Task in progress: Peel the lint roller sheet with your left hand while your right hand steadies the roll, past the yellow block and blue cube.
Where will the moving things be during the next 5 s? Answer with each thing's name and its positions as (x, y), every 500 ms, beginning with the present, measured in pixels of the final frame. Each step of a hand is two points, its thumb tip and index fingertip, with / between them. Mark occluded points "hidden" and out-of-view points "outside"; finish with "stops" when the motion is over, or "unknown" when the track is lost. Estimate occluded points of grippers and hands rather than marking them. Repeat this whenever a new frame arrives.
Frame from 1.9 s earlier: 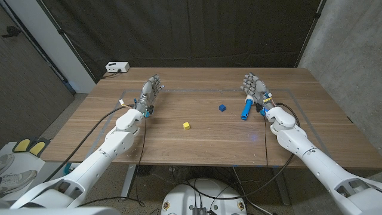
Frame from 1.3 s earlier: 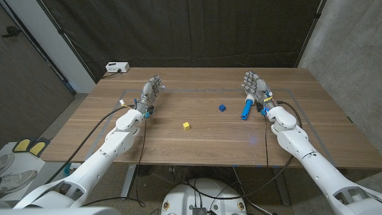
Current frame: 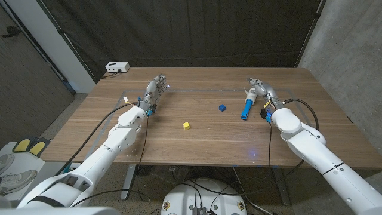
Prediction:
right robot hand: (251, 85)/(248, 78) (247, 89)/(243, 83) (245, 94)/(240, 88) (244, 100)/(240, 92) (244, 104)/(241, 96) (243, 107)/(241, 98) (242, 108)/(241, 99) (242, 109)/(241, 100) (242, 110)/(245, 103) (243, 111)/(248, 105) (243, 111)/(251, 106)

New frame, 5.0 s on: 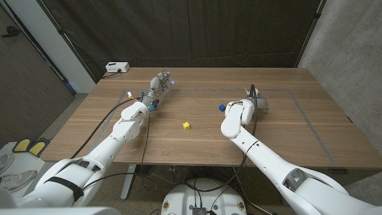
lint roller with blue handle: (249, 103) (246, 103) (246, 102) (248, 101) (247, 100) (245, 95) (245, 91) (243, 87) (238, 82) (232, 81) (229, 82)
left robot hand: (163, 78)/(165, 70) (163, 78)/(165, 70) (164, 77)/(167, 70) (164, 77)/(168, 70) (165, 77)/(168, 70) (166, 76)/(169, 70) (167, 76)/(171, 70) (170, 75)/(174, 70) (177, 73)/(182, 68) (185, 69)/(190, 63) (190, 69)/(195, 60)
right robot hand: (243, 111)/(251, 106) (245, 110)/(250, 106) (245, 109)/(249, 105) (245, 107)/(249, 102) (244, 105)/(247, 100) (244, 100)/(247, 95) (244, 96)/(247, 91) (242, 93)/(246, 88) (238, 90)/(243, 83) (234, 90)/(238, 82) (231, 91)/(235, 83)

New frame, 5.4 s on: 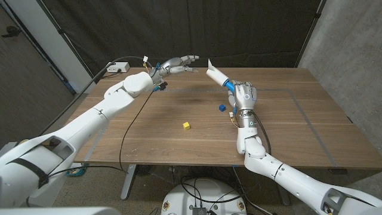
lint roller with blue handle: (227, 83) (224, 82) (221, 82) (221, 81) (219, 82) (217, 83) (217, 82) (218, 84) stops
left robot hand: (193, 69)/(199, 57) (198, 69)/(204, 59) (202, 69)/(209, 63) (202, 69)/(208, 66) (202, 68)/(205, 67) (201, 68)/(203, 68) (201, 67)/(204, 67) (202, 63)/(205, 63) (203, 59)/(206, 60) (203, 55)/(206, 56) (205, 55)/(205, 53)

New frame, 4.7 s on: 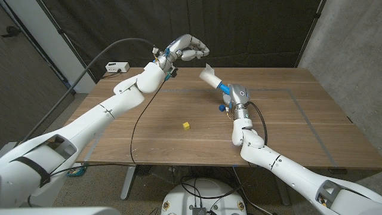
left robot hand: (203, 54)/(206, 55) (206, 56)/(204, 52) (208, 66)/(207, 62) (207, 70)/(209, 71) (207, 68)/(210, 70) (210, 65)/(213, 67) (213, 62)/(216, 64) (215, 59)/(216, 58) (216, 56)/(215, 50) (214, 59)/(213, 57) (215, 67)/(217, 64)

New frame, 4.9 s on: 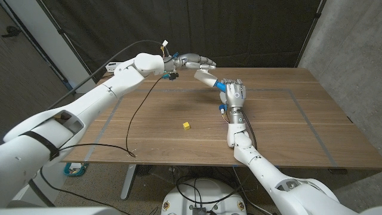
lint roller with blue handle: (217, 84) (215, 80) (218, 76) stops
left robot hand: (215, 67)/(216, 64) (218, 65)/(220, 63) (217, 54)/(222, 56) (214, 48)/(223, 51) (208, 43)/(216, 51) (205, 44)/(210, 55) (208, 46)/(209, 57) (210, 50)/(208, 59) (210, 52)/(206, 61) (208, 55)/(203, 61) (210, 55)/(206, 59)

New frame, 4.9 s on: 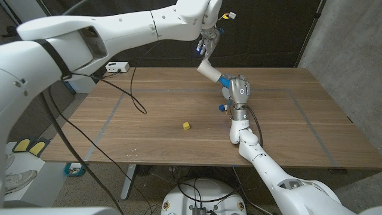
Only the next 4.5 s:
lint roller with blue handle: (220, 78) (219, 79) (219, 79) (217, 79) (215, 79) (214, 80) (213, 80) stops
left robot hand: (209, 56)/(205, 59) (212, 55)/(210, 58) (216, 53)/(215, 55) (217, 50)/(218, 51) (216, 47)/(218, 49) (215, 44)/(218, 45) (215, 39)/(219, 39) (215, 35)/(220, 34) (216, 32)/(220, 29) (216, 29)/(220, 24)
right robot hand: (224, 88)/(226, 76) (224, 89)/(226, 77) (223, 89)/(226, 77) (221, 89)/(224, 77) (220, 89)/(223, 77) (218, 90)/(222, 78) (218, 90)/(221, 78) stops

